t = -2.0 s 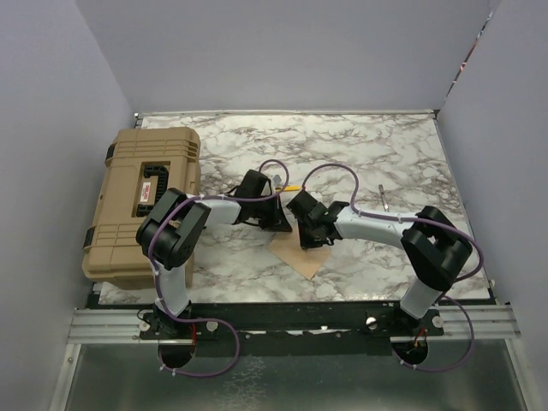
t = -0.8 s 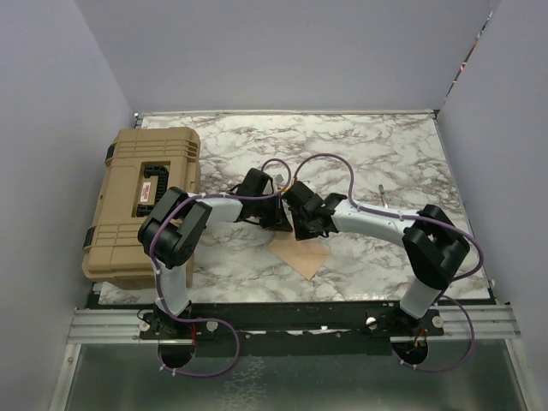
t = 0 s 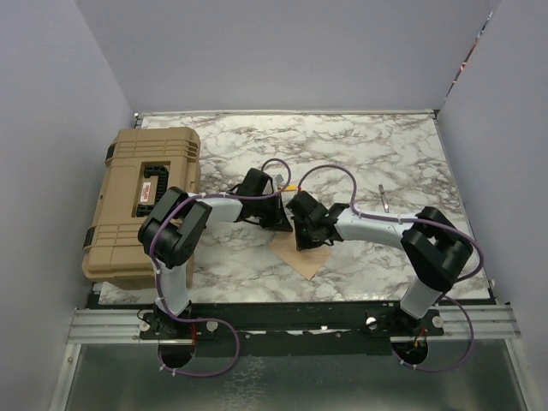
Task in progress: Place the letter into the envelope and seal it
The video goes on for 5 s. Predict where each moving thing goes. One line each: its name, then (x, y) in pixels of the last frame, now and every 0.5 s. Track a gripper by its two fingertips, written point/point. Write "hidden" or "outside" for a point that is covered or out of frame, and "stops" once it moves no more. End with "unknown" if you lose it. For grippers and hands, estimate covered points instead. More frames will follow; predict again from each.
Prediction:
green and white glue stick: hidden hidden hidden hidden hidden hidden (360, 219) hidden hidden hidden (329, 170)
robot's left gripper: (291, 229)/(291, 229) (292, 229)/(292, 229) (291, 228)/(292, 228) (277, 216)/(291, 215) (246, 205)/(273, 205) (232, 191)/(261, 189) (237, 193)/(265, 192) (240, 191)/(268, 191) (241, 191)/(268, 191) (244, 189)/(271, 190) (278, 172)/(299, 173)
robot's right gripper: (299, 249)/(299, 248) (303, 252)/(304, 252) (312, 242)/(315, 242) (333, 244)/(335, 245) (327, 246)/(329, 246) (333, 235)/(346, 236) (353, 219)/(376, 215) (351, 226)/(365, 217) (350, 230)/(357, 224) (353, 229)/(354, 229) (331, 183)/(332, 182)

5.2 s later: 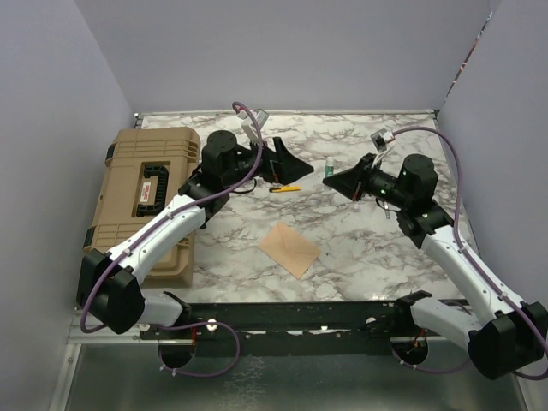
green and white glue stick: (329, 170) (330, 169) (330, 172) (327, 178) (326, 178) (325, 170) (325, 163) hidden hidden hidden (303, 131)
robot's left gripper: (296, 163)/(313, 168) (320, 168)/(332, 177) (320, 166)/(329, 174) (326, 171)/(330, 174) (333, 178)/(334, 178) (331, 162)/(332, 162) (330, 158)/(332, 157) (329, 158)/(330, 158) (317, 137)/(319, 135) (316, 131)/(318, 130) (312, 133)/(314, 133)
robot's right gripper: (326, 178)/(327, 178) (326, 179)/(326, 179) (326, 181)/(327, 180) (323, 189)/(323, 188) (322, 190)/(322, 189) (326, 184)/(326, 181) (324, 177)/(324, 177) (320, 170)/(320, 170) (314, 147)/(315, 146) (297, 156)/(312, 149) (306, 161)/(320, 162)

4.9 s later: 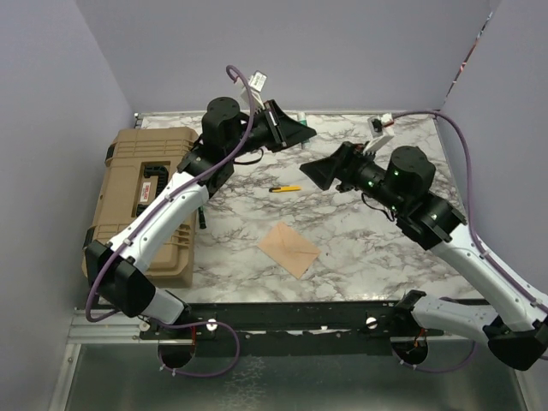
green and white glue stick: (303, 130) (301, 136) (301, 137) (298, 133) (295, 129) (293, 119) (293, 110) (294, 124) (296, 146) stops
robot's left gripper: (313, 132)/(315, 131) (312, 137)/(313, 137) (313, 139)/(313, 139) (312, 140)/(312, 140) (310, 141)/(311, 142) (303, 120)/(304, 119) (297, 110)/(298, 109) (305, 124)/(307, 124) (307, 150)/(308, 152) stops
robot's right gripper: (302, 165)/(320, 164) (301, 162)/(303, 160) (294, 162)/(294, 159) (293, 159)/(294, 156) (294, 155)/(294, 155) (292, 132)/(294, 131) (295, 120)/(297, 118) (294, 165)/(314, 154) (292, 173)/(305, 162) (285, 165)/(287, 163) (285, 166)/(287, 165)

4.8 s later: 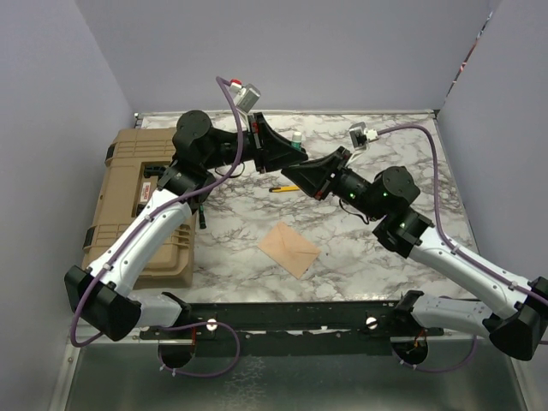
green and white glue stick: (295, 150) (296, 149) (278, 148) (263, 148) (261, 153) (263, 157) (265, 159) (272, 161) (285, 181) (295, 190) (298, 193)
robot's left gripper: (307, 154)/(308, 155) (305, 154)/(307, 158) (300, 154)/(301, 155) (265, 154)/(268, 154) (267, 159)/(270, 159) (269, 164)/(271, 164) (270, 165)/(273, 165) (277, 168)/(280, 169) (290, 184)/(292, 187) (299, 195)/(301, 198) (303, 197)/(305, 200)
robot's right gripper: (285, 166)/(287, 164) (285, 164)/(287, 163) (282, 173)/(291, 169) (332, 200)/(351, 208) (347, 202)/(363, 208) (351, 203)/(363, 208) (357, 206)/(360, 207) (351, 191)/(353, 191) (324, 174)/(325, 175) (320, 176)/(320, 176) (315, 179)/(315, 179)

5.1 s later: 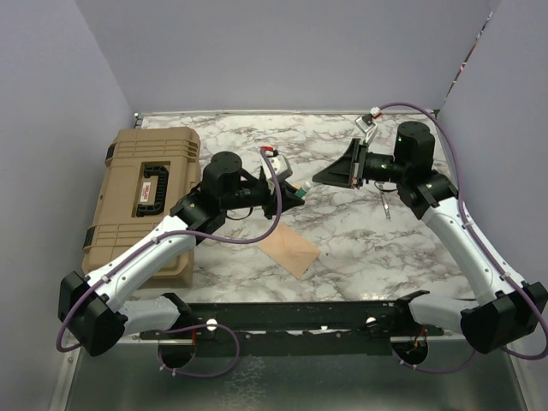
green and white glue stick: (299, 193) (301, 194) (303, 195) (304, 196) (303, 199) (300, 203) (298, 205) (291, 212) hidden (293, 208) hidden
robot's left gripper: (304, 197)/(305, 200) (305, 198)/(306, 201) (306, 201)/(307, 204) (306, 203)/(307, 206) (306, 203)/(307, 206) (303, 209)/(303, 212) (299, 210)/(300, 213) (294, 218)/(295, 221) (286, 233)/(287, 235) (295, 214)/(297, 216) (290, 203)/(292, 203)
robot's right gripper: (314, 180)/(315, 180) (312, 182)/(312, 183) (313, 184)/(313, 185) (313, 186)/(314, 187) (313, 187)/(314, 188) (309, 194)/(310, 195) (303, 199)/(304, 199) (295, 207)/(296, 207) (288, 220)/(289, 220) (303, 201)/(318, 206) (323, 211)/(339, 218)

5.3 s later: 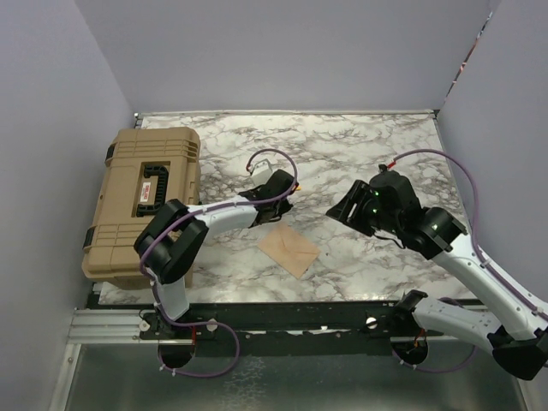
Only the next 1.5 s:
robot's left gripper: (283, 205)/(286, 204) (276, 208)/(280, 206) (265, 210)/(285, 201) (248, 140)/(282, 134)
robot's right gripper: (329, 212)/(344, 220) (341, 213)/(356, 221) (345, 216)/(362, 224) (368, 194)/(400, 208)

